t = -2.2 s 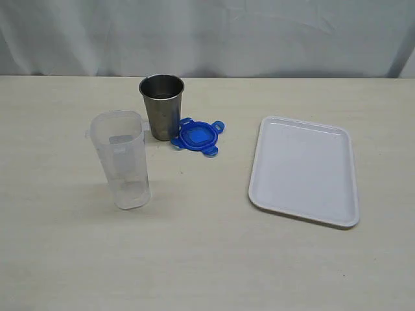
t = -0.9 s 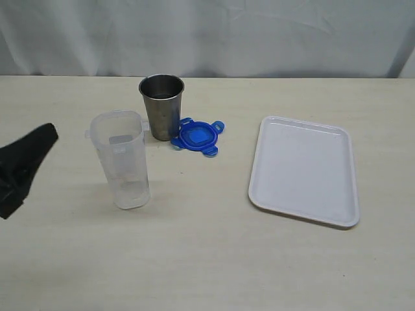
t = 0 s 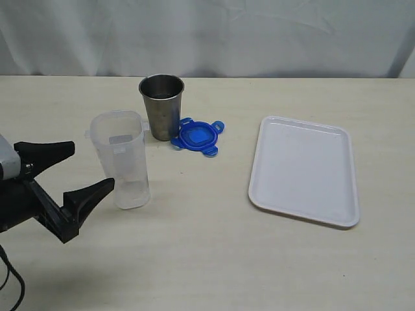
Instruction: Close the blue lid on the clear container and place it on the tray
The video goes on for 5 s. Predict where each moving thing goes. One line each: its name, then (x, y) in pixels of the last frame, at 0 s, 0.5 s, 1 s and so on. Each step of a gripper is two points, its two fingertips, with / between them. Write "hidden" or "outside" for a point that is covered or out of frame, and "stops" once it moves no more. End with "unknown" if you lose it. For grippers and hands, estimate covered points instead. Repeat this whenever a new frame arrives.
clear plastic container: (123, 160) (123, 160) (123, 160) (123, 160) (123, 160) (122, 159) (121, 158) (154, 160) (194, 162) (219, 165) (219, 168)
robot's left gripper: (74, 148)/(111, 183) (59, 143)/(103, 170) (79, 152)/(118, 182) (100, 150)/(133, 180) (105, 143)/(136, 174) (121, 141)/(150, 173) (128, 145)/(148, 170) (162, 145)/(178, 175) (229, 132)/(242, 167) (227, 150)/(241, 183) (228, 162)/(238, 198)

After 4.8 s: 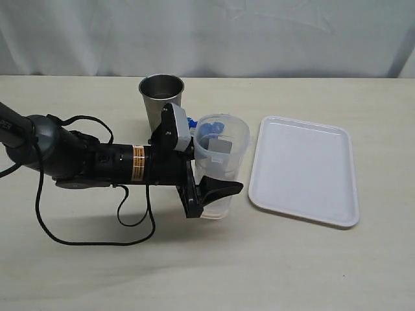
robot's left gripper: (227, 151)/(240, 185) (229, 161)/(239, 197) (227, 161)/(238, 197) (226, 161)/(238, 198) (224, 159)/(237, 202) (216, 157)/(229, 205) (216, 157)/(229, 206) (213, 157)/(226, 205) (197, 157)/(210, 203) (177, 149)/(187, 191) (135, 108)/(158, 140)

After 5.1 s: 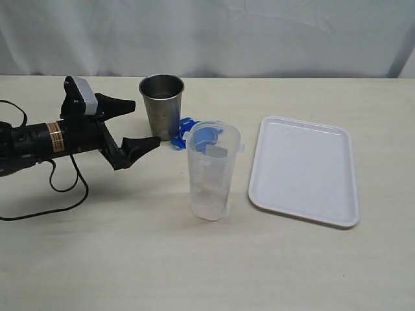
robot's left gripper: (133, 107)/(157, 141) (121, 102)/(152, 128) (142, 100)/(170, 126) (148, 98)/(176, 124) (150, 87)/(179, 111) (152, 93)/(182, 116) (153, 88)/(183, 110) (154, 91)/(185, 113) (153, 92)/(185, 113) (154, 88)/(186, 110) (159, 91)/(182, 108)

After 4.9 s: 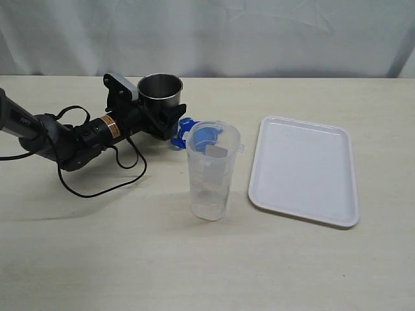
steel cup: (161, 106) (164, 108) (165, 109) (166, 108) (167, 106) (169, 105) (170, 96) (172, 90) (173, 72) (172, 56) (172, 50)
robot's left gripper: (159, 91)/(182, 107) (165, 95)/(186, 112) (166, 95)/(187, 113) (167, 96)/(189, 113) (168, 95)/(189, 113) (170, 90)/(190, 108) (171, 83)/(192, 101) (176, 74)/(196, 94) (177, 44)/(198, 65) (179, 39)/(199, 61) (182, 37)/(201, 59)

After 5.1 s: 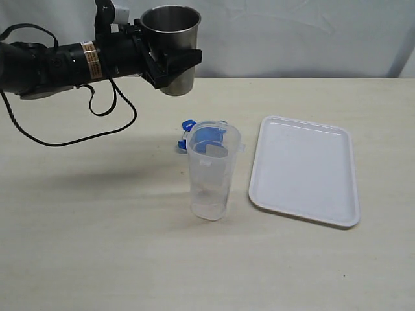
steel cup: (172, 49) (166, 33) (162, 61) (158, 79) (159, 88) (159, 97) (162, 102) (170, 100) (173, 98) (172, 95) (172, 94)
robot's left gripper: (180, 33)/(200, 55) (176, 10)/(198, 34) (170, 42)/(192, 66) (165, 65)/(186, 91) (163, 77)/(184, 106) (167, 85)/(185, 116) (170, 84)/(186, 120) (172, 82)/(191, 116) (179, 77)/(200, 113) (176, 76)/(196, 114) (178, 72)/(196, 114)

